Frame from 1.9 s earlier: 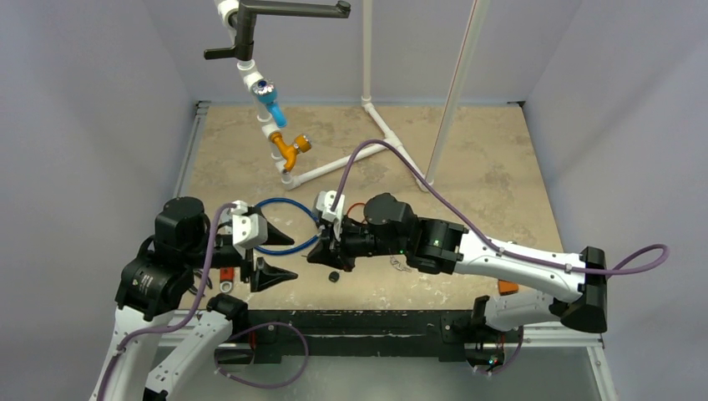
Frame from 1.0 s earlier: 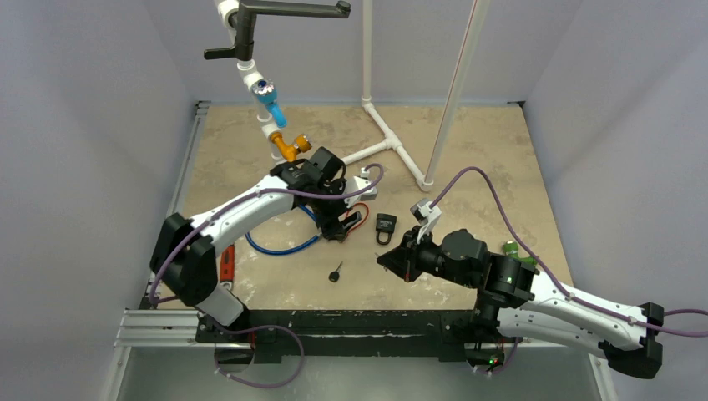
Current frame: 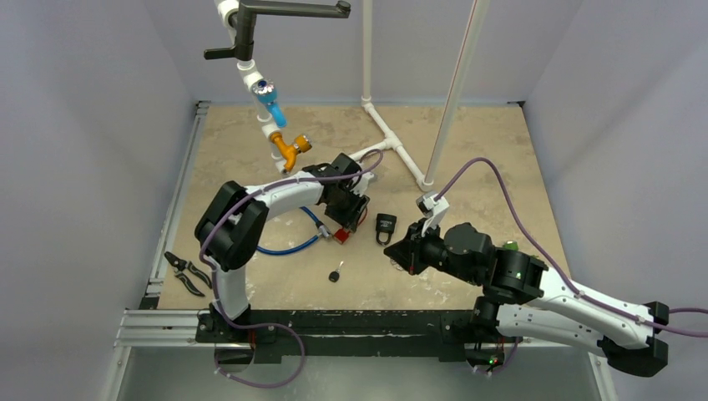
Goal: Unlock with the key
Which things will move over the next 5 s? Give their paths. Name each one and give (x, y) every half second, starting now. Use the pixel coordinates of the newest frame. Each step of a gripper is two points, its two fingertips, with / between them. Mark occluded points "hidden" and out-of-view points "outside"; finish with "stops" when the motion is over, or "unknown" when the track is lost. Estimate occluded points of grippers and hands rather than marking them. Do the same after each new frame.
small silver key: (384, 248) (386, 247) (386, 247) (396, 239) (409, 233) stops
robot's left gripper: (346, 226)/(355, 231) (351, 245)/(362, 246) (343, 228)/(356, 240) (343, 221)/(334, 241) (362, 242)/(340, 257) (367, 244)/(345, 253) (362, 243)/(346, 249) (362, 248)/(349, 251) (368, 264)/(358, 265) (382, 279)/(364, 283) (380, 281)/(361, 282)
robot's right gripper: (385, 249)/(385, 249) (386, 248)/(386, 248) (387, 248)/(387, 248) (391, 242)/(391, 242) (407, 234)/(407, 234) stops

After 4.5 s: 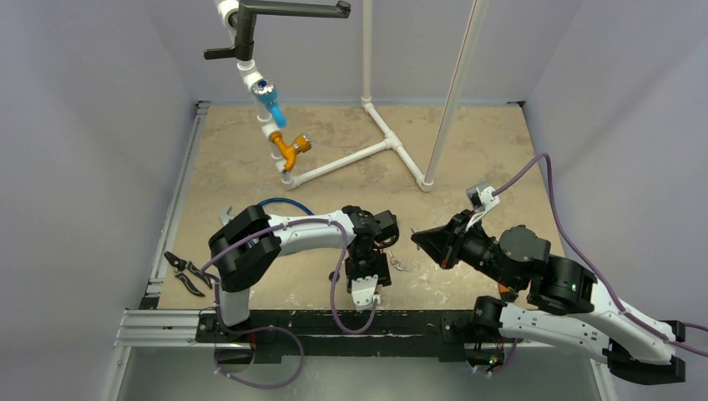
red cable padlock: hidden hidden hidden hidden (356, 259) (354, 259) (353, 259) (347, 257) (333, 255) (319, 254) (310, 254)
small silver key: (414, 234) (414, 235) (416, 235) (416, 235) (412, 236) (421, 231) (427, 228) (430, 224) (426, 217) (422, 211) (414, 207)
robot's left gripper: (382, 279)/(364, 283) (380, 281)/(361, 282) (378, 278)/(362, 278) (376, 280)/(367, 280) (372, 268)/(365, 274) (371, 259)/(358, 283) (377, 266)/(361, 284) (375, 273)/(365, 282) (372, 271)/(366, 277) (348, 271)/(342, 281) (325, 270)/(321, 279)
robot's right gripper: (411, 234)/(411, 234) (411, 234)/(411, 234) (413, 235)/(413, 235) (413, 236)/(413, 236) (409, 236)/(409, 236) (418, 230)/(418, 230) (424, 228)/(424, 228) (429, 222)/(429, 222) (424, 218)/(424, 218) (423, 204)/(423, 204) (398, 212)/(398, 212)

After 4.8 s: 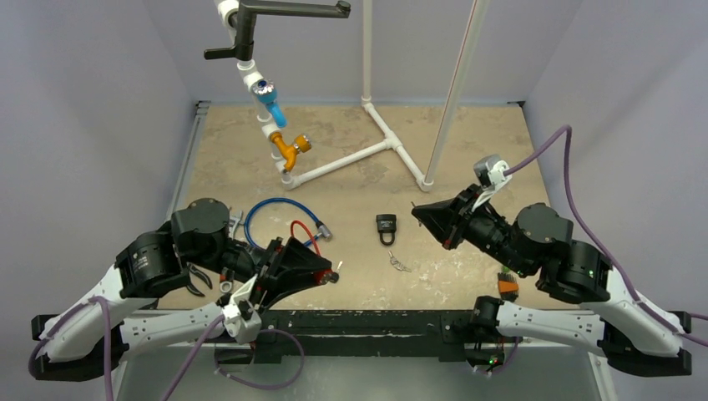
red cable padlock: (311, 253) (309, 257) (307, 262) (305, 267) (304, 272) (302, 276) (300, 281) (298, 286) (296, 291) stops
robot's left gripper: (329, 271)/(325, 281) (319, 272)/(317, 282) (318, 279)/(315, 286) (323, 274)/(318, 285) (328, 270)/(324, 276) (334, 282)/(329, 286) (334, 293)/(331, 295) stops
robot's right gripper: (410, 208)/(410, 208) (390, 215)/(390, 215) (386, 216)/(386, 216) (369, 223)/(369, 223) (362, 259)/(362, 259) (350, 286)/(350, 286) (355, 287)/(355, 287) (346, 292)/(346, 292) (340, 290)/(340, 290) stops

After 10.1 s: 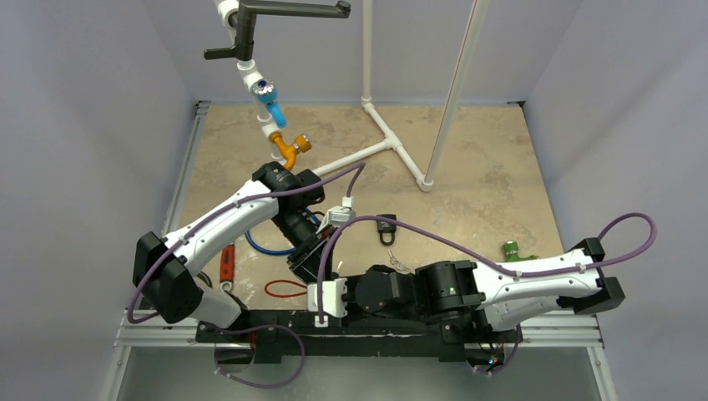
red cable padlock: (294, 289) (298, 288) (302, 286) (304, 282) (306, 279) (307, 275) (309, 271) (311, 268) (313, 264) stops
robot's left gripper: (331, 290)/(327, 294) (334, 286)/(330, 289) (337, 282)/(333, 286) (338, 281)/(334, 285) (345, 257)/(341, 260) (347, 251)/(342, 254) stops
robot's right gripper: (329, 293)/(329, 293) (332, 305)/(332, 287) (329, 301)/(329, 271) (345, 268)/(350, 248) (378, 233)/(378, 233) (364, 233)/(364, 233) (356, 234)/(356, 234) (350, 239)/(350, 239) (358, 245)/(363, 243) (365, 238)/(372, 235) (361, 231)/(364, 230)

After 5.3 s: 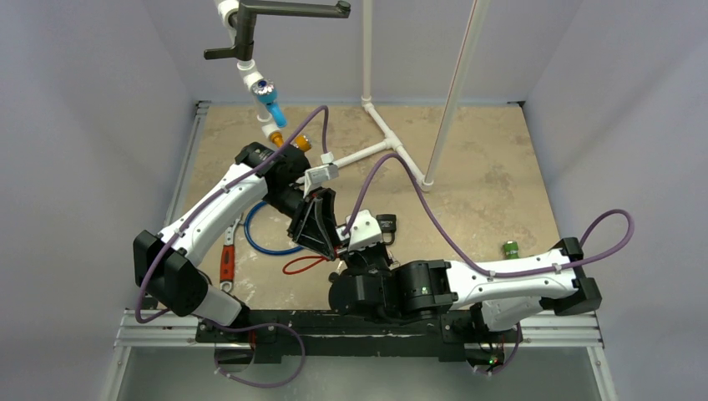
red cable padlock: (314, 263) (313, 263) (313, 263) (312, 264) (311, 264) (308, 263) (304, 261) (305, 258) (309, 251) (308, 247) (301, 248)
robot's left gripper: (342, 251)/(336, 255) (341, 252)/(336, 256) (341, 252)/(336, 256) (341, 252)/(336, 257) (340, 253)/(335, 258) (339, 255)/(334, 259) (336, 254)/(331, 259) (335, 253)/(330, 258) (338, 239)/(333, 245) (339, 237)/(334, 243) (337, 233)/(331, 241)
robot's right gripper: (354, 233)/(356, 232) (355, 236)/(357, 235) (360, 230)/(365, 227) (350, 231)/(354, 229) (347, 230)/(349, 229) (344, 233)/(345, 232) (340, 235)/(342, 234) (338, 235)/(342, 233) (344, 228)/(364, 219) (353, 227)/(383, 214) (372, 210)/(405, 200)

